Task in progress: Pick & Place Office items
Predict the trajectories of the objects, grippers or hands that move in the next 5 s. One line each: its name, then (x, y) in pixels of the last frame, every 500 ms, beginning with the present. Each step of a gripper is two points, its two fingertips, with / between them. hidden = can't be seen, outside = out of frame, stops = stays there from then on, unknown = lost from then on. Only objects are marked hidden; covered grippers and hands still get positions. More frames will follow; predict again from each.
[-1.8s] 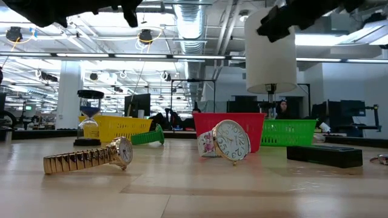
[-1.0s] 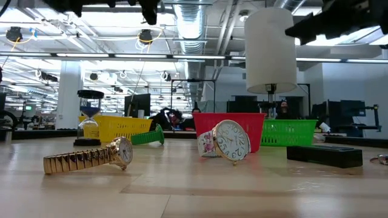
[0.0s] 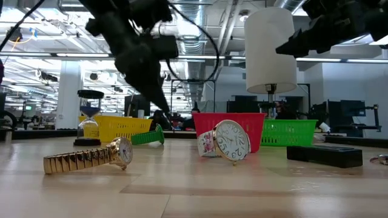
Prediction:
green wristwatch: (149, 136) (149, 136) (149, 136) (148, 136) (150, 131) (153, 124) (138, 109) (124, 95) (118, 113) hidden hidden
robot's left gripper: (167, 112)/(166, 111) (156, 130)/(155, 130) (152, 130)/(153, 131) (146, 141)/(146, 142) (147, 143)/(147, 143) (154, 126)/(154, 126) (147, 80)/(147, 80) (130, 99)/(130, 99) (125, 116)/(126, 116) (124, 124)/(126, 125) (127, 113)/(132, 114)

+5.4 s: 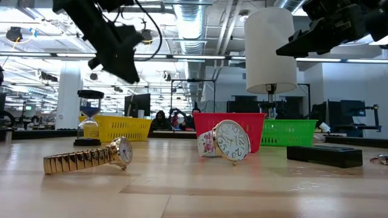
hourglass with black caps: (89, 118) (89, 118) (89, 118) (89, 118) (88, 118) (88, 118) (88, 118) (107, 108) (144, 85) (198, 36) (229, 45)
robot's left gripper: (134, 82)/(138, 80) (134, 72)/(136, 69) (126, 76)/(126, 69) (110, 88)/(109, 81) (104, 95)/(102, 93) (98, 105)/(95, 106) (97, 105)/(95, 105) (106, 102)/(105, 101) (155, 69)/(154, 63) (194, 29)/(193, 19) (226, 32)/(223, 19)

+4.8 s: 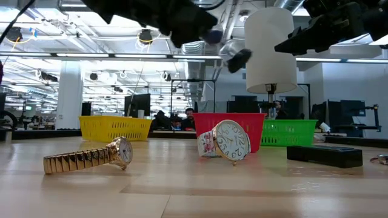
hourglass with black caps: (221, 42) (209, 56) (181, 78) (174, 110) (172, 117) (175, 117) stops
robot's left gripper: (217, 32)/(216, 22) (225, 31)/(221, 12) (185, 64)/(174, 45) (186, 91)/(183, 87) (176, 105)/(170, 103) (180, 102)/(172, 100) (180, 43)/(172, 31) outside (169, 1)/outside (168, 5)/outside (168, 4)/outside
robot's right gripper: (281, 46)/(275, 49) (281, 46)/(275, 49) (281, 46)/(275, 49) (281, 46)/(275, 49) (281, 45)/(275, 49) (279, 48)/(274, 54) (245, 45)/(240, 52) (208, 47)/(204, 52) (173, 45)/(169, 57) (150, 72)/(148, 82) (156, 84)/(154, 93)

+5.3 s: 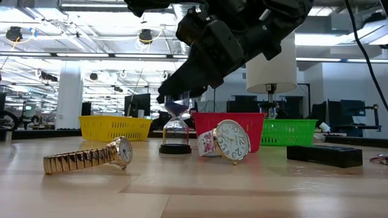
robot's right gripper: (161, 90)/(158, 100) (160, 91)/(158, 99) (156, 85)/(155, 94) (164, 97)/(163, 107) (159, 84)/(156, 97) (157, 109)/(156, 118) (154, 105)/(153, 115) (153, 105)/(153, 114) (155, 107)/(155, 114) stops

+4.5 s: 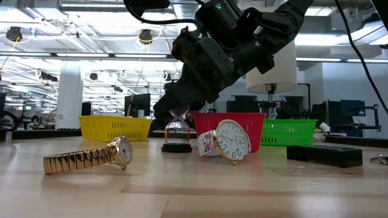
hourglass with black caps: (178, 116) (178, 116) (178, 117) (179, 117) (179, 117) (179, 116) (181, 117) (178, 116) (178, 114) (178, 108) (178, 102)
robot's left gripper: (168, 4)/outside (168, 4)/outside (168, 4)/outside (169, 1)/outside outside outside outside outside outside stops
robot's right gripper: (155, 108)/(155, 115) (156, 109)/(156, 115) (157, 110)/(157, 117) (157, 109)/(157, 117) (157, 109)/(156, 116) (154, 109)/(155, 115) (154, 109)/(155, 115) (152, 106)/(154, 112) (151, 106)/(153, 111) (151, 98)/(152, 104) (152, 101)/(154, 106)

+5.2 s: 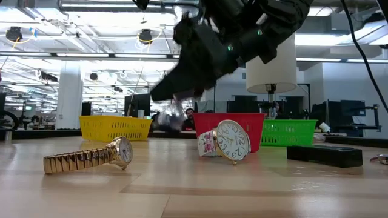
hourglass with black caps: (178, 99) (187, 79) (216, 65) (264, 62) (272, 78) (281, 94) (289, 110) (286, 113) (284, 115) stops
robot's right gripper: (151, 91)/(153, 97) (163, 68)/(164, 75) (195, 61)/(196, 65) (245, 65)/(245, 68) (278, 87)/(279, 89) (274, 105)/(275, 107) (268, 114)/(270, 115) (269, 115)/(271, 116) (269, 118)/(272, 120) (266, 100)/(268, 103) (276, 111)/(278, 112)

